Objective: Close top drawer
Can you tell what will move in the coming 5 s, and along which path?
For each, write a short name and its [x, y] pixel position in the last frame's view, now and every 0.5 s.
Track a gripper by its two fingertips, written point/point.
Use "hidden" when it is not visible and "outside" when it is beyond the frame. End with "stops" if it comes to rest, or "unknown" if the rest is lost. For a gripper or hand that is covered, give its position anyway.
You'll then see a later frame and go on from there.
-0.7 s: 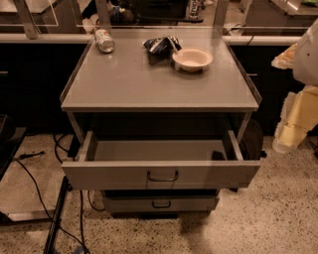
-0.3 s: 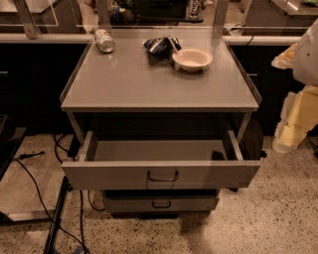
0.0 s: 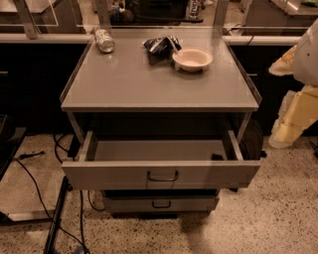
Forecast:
robot gripper with yellow fingers: [270, 70]/[276, 145] [266, 105]/[267, 136] [260, 138]/[260, 145] [260, 139]/[260, 145] [256, 154]/[257, 159] [251, 175]/[252, 181] [249, 182]/[251, 188] [238, 178]/[239, 183] [228, 176]/[228, 181] [220, 176]/[221, 181] [217, 174]/[218, 179]

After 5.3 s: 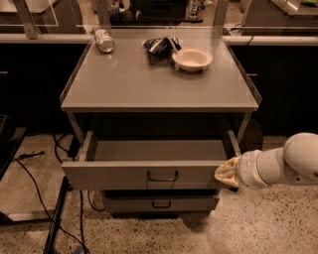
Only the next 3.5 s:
gray drawer with handle: [161, 163] [161, 161] [161, 158] [161, 155] [161, 151] [161, 147] [161, 146] [161, 144]
robot gripper with yellow fingers: [215, 172]/[216, 177] [213, 169]/[213, 174] [210, 164]/[210, 168] [209, 155]/[209, 159] [209, 147]/[209, 151] [209, 142]/[209, 146] [209, 144]/[209, 148] [208, 145]/[208, 150]

